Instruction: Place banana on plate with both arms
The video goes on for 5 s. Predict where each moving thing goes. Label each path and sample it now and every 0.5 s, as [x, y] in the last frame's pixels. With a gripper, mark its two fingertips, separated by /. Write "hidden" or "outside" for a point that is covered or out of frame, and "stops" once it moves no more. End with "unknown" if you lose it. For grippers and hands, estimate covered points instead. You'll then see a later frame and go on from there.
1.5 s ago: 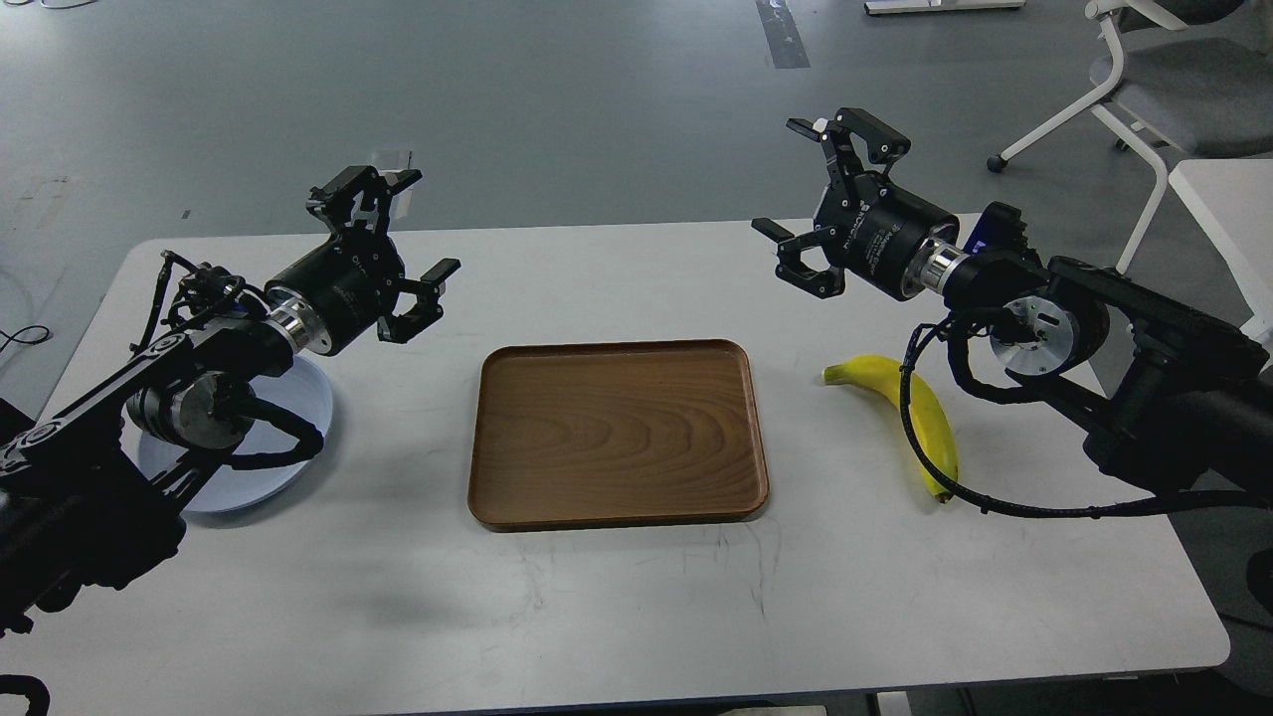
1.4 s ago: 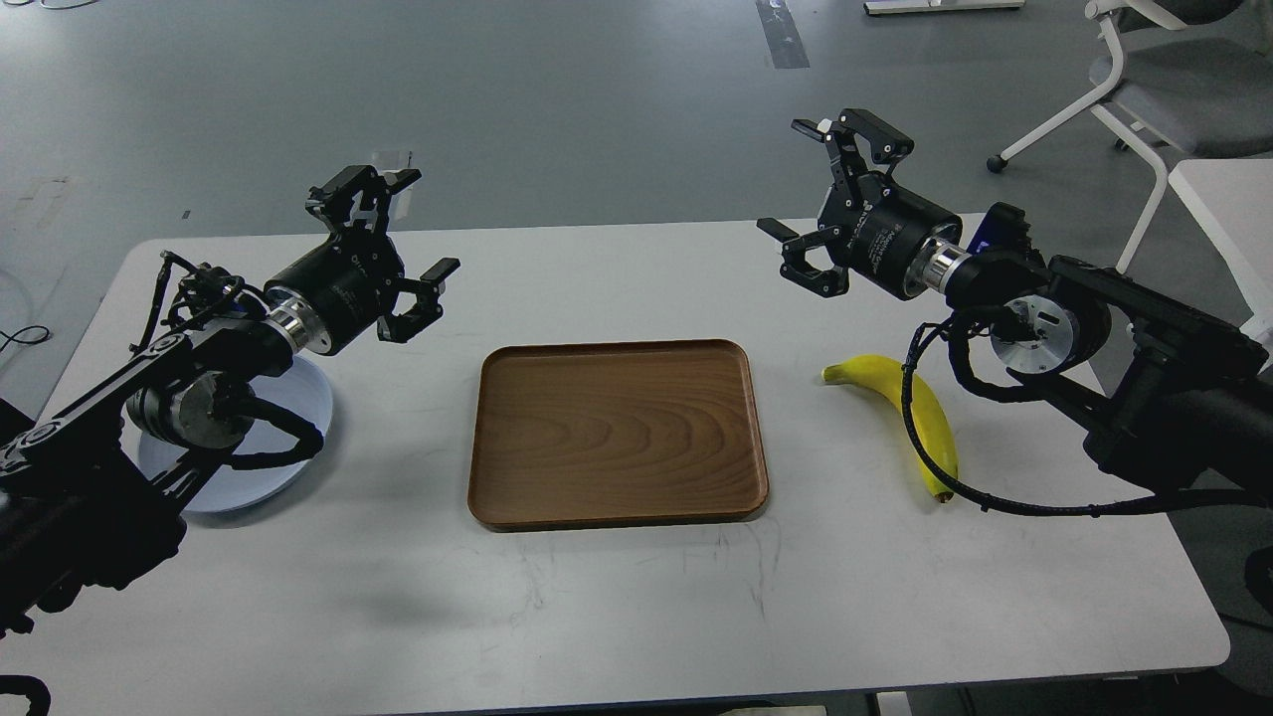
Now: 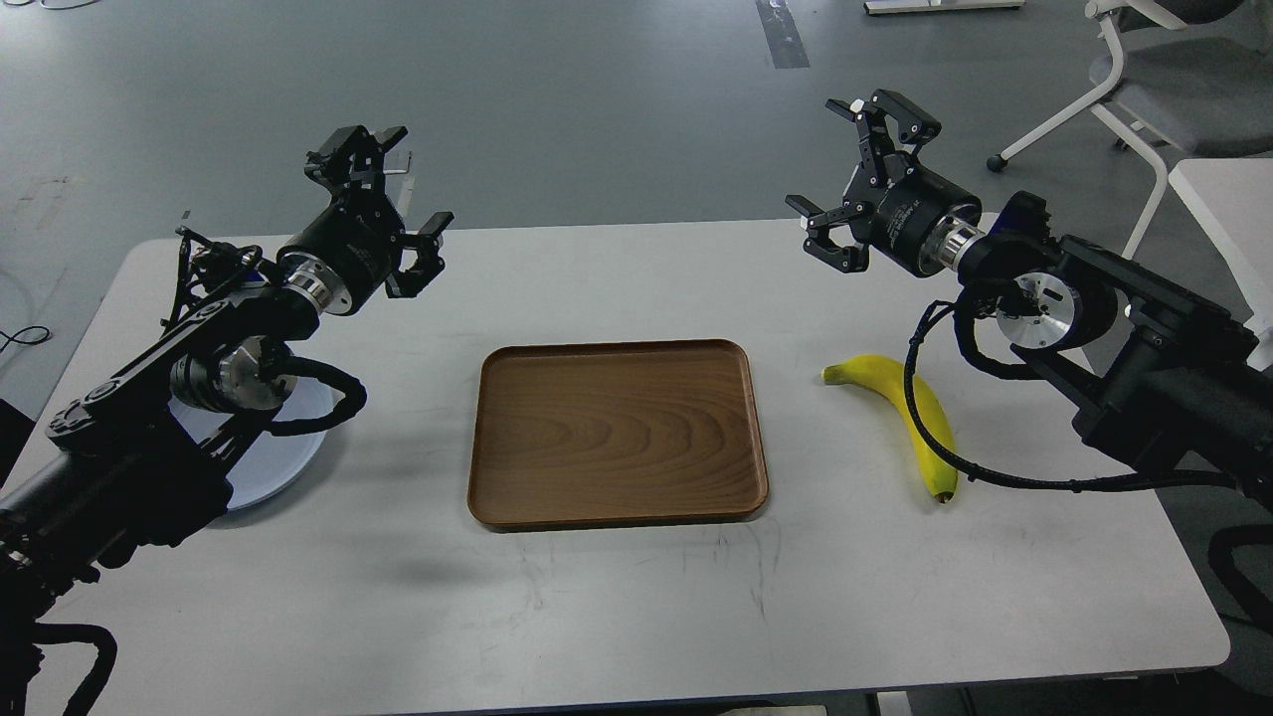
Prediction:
light blue plate: [237, 432] [237, 432] [237, 432] [237, 432] [237, 432] [236, 432] [231, 429] [223, 420] [371, 391] [533, 359] [613, 430]
robot's left gripper: [388, 121]/[435, 200] [356, 204]/[305, 221] [189, 353]/[110, 346] [186, 403]/[112, 413] [176, 412]/[124, 421] [167, 422]/[133, 428] [154, 426]/[147, 428] [137, 416]/[137, 416] [228, 329]/[228, 329] [462, 307]/[462, 307] [562, 377]/[562, 377]
robot's right gripper: [837, 100]/[796, 188] [853, 100]/[808, 187] [853, 102]/[808, 188] [852, 117]/[809, 202] [852, 129]/[811, 213] [850, 141]/[809, 224] [851, 145]/[810, 228] [851, 147]/[811, 229] [857, 145]/[816, 228] [866, 148]/[825, 230] [879, 148]/[837, 230]

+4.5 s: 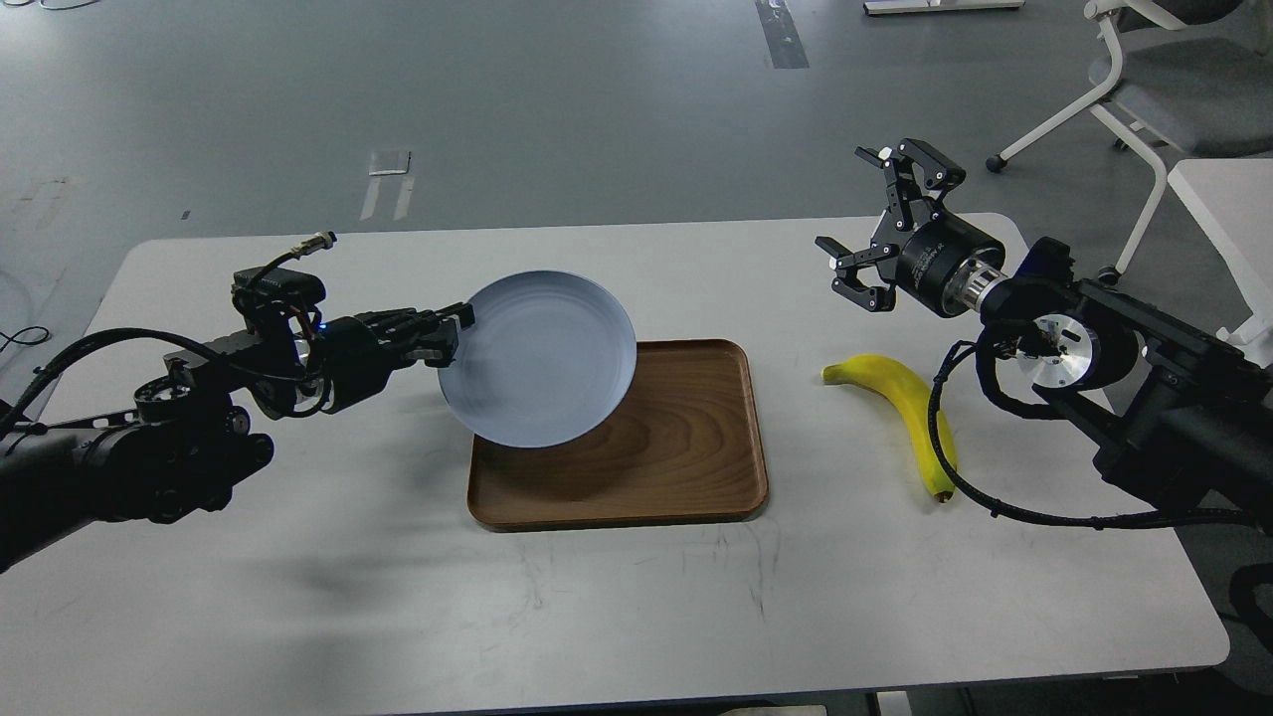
light blue plate: [537, 358] [614, 431] [622, 433] stops
yellow banana: [907, 412] [907, 412] [907, 412] [907, 412] [907, 412] [907, 412] [896, 414] [856, 365] [661, 318] [637, 363] [620, 398]
robot's left gripper: [466, 308]/[466, 308] [563, 377]/[563, 377] [587, 379]/[548, 365] [552, 178]/[517, 219] [452, 110]/[479, 189] [444, 128]/[472, 205] [438, 135]/[467, 211] [446, 141]/[474, 216] [442, 137]/[470, 212] stops
robot's right gripper: [866, 148]/[825, 230] [879, 148]/[837, 230] [887, 147]/[845, 229] [884, 155]/[861, 237] [892, 334]/[949, 325] [903, 415]/[959, 387] [880, 414]/[883, 412] [851, 343]/[851, 343] [610, 345]/[610, 345] [620, 413]/[626, 402] [592, 400]/[638, 350]

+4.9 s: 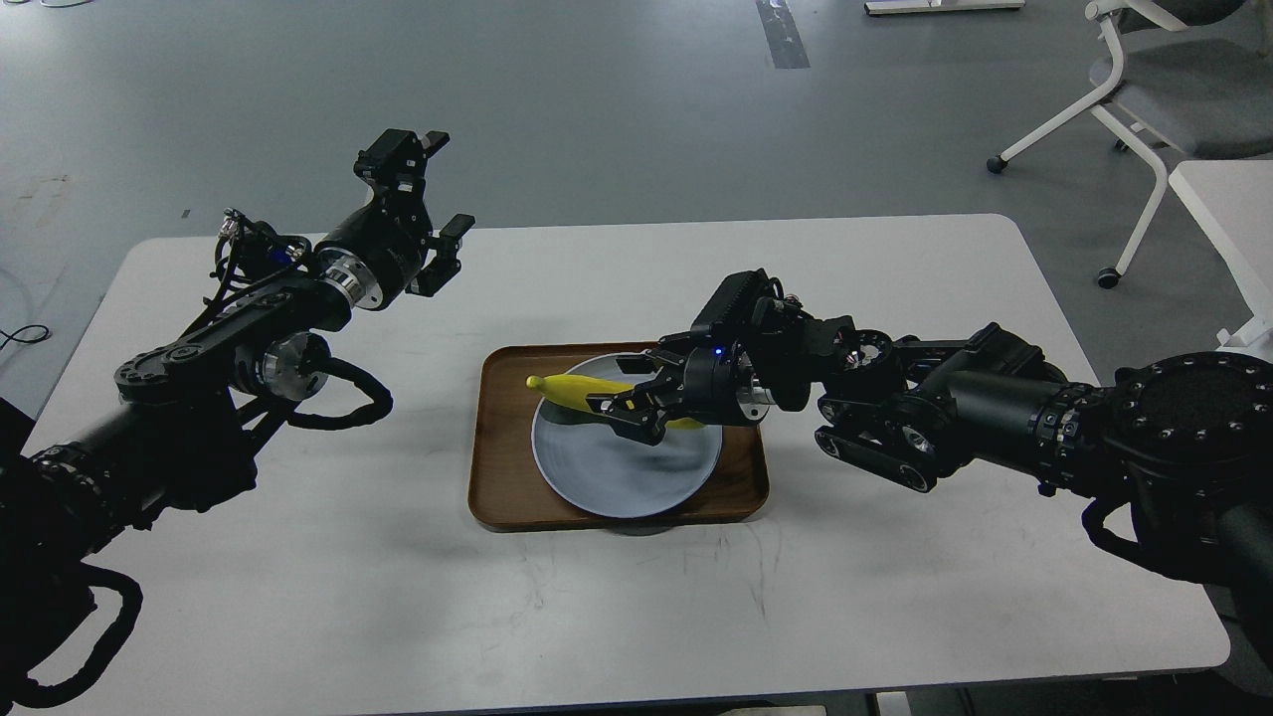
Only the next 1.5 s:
robot's left gripper: [436, 130]/[464, 205] [442, 127]/[470, 203] [460, 128]/[493, 204] [462, 154]/[499, 227]
robot's right gripper: [590, 408]/[634, 356] [658, 197]/[715, 200] [984, 45]/[929, 130] [948, 128]/[896, 209]

